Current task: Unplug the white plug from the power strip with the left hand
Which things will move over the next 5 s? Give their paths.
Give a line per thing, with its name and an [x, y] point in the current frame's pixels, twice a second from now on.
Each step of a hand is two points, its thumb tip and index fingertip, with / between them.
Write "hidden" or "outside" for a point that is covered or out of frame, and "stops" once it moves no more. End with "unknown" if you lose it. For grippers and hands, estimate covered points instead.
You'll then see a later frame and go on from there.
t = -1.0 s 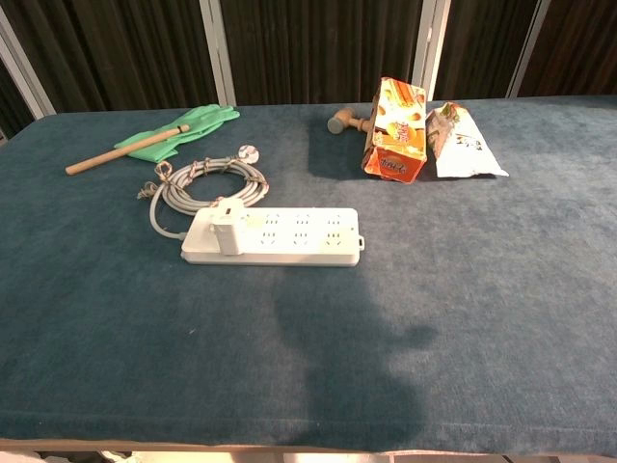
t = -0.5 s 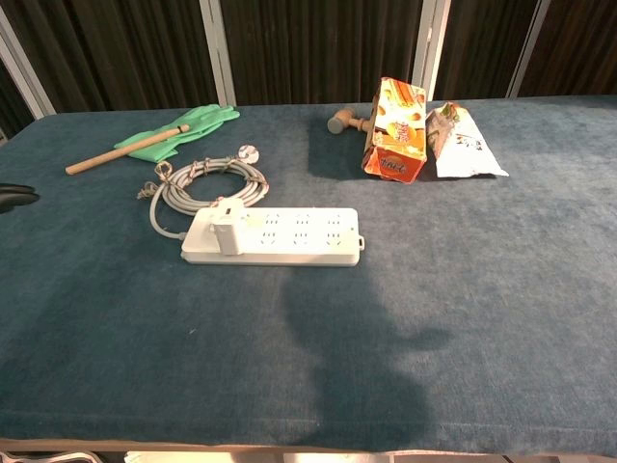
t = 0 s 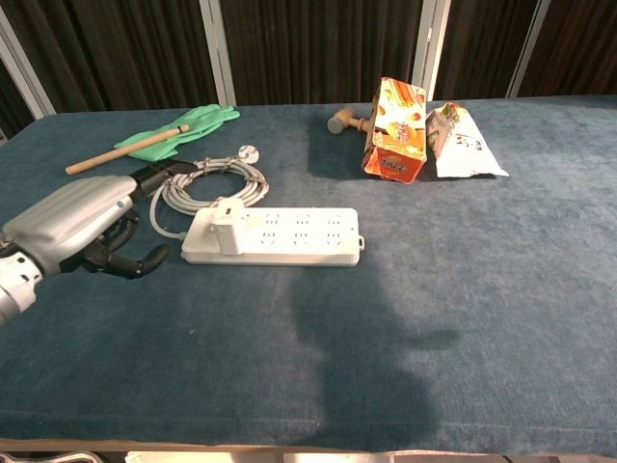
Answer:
white plug adapter: [229, 227] [229, 227] [229, 227] [232, 227] [233, 227] [236, 225] [240, 224] [242, 229] [243, 227] [240, 225] [237, 224]
white power strip: [272, 236] [272, 236] [272, 236] [275, 236] [276, 237] [278, 237] [282, 237] [287, 242] [288, 241] [283, 240] [281, 239]
left robot hand: [168, 248]/[197, 168] [228, 259]/[257, 185] [238, 261]/[267, 185] [245, 262]/[274, 189] [247, 259]/[266, 210] [250, 258]/[266, 220] [254, 255]/[266, 228] [256, 260]/[262, 243] [257, 257]/[263, 241] [253, 256]/[258, 239] [250, 254]/[255, 238]
right robot hand: outside outside outside outside outside outside outside [590, 279]/[507, 183] [479, 280]/[404, 194] [439, 289]/[373, 229] [404, 289]/[345, 236]

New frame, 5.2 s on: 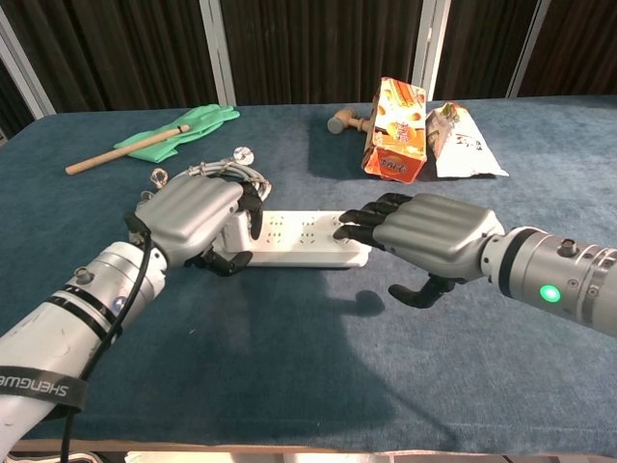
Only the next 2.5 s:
white plug adapter: [236, 224] [228, 223] [228, 210] [177, 169] [113, 203] [106, 220]
left robot hand: [250, 254]/[255, 237] [243, 254]/[250, 236] [244, 239]/[248, 221] [199, 195]/[202, 176] [133, 227]/[142, 201] [112, 249]/[131, 196]
right robot hand: [390, 288]/[335, 235] [369, 299]/[309, 242] [364, 302]/[307, 245] [392, 260]/[332, 204] [495, 194]/[424, 124] [555, 176]/[479, 101]

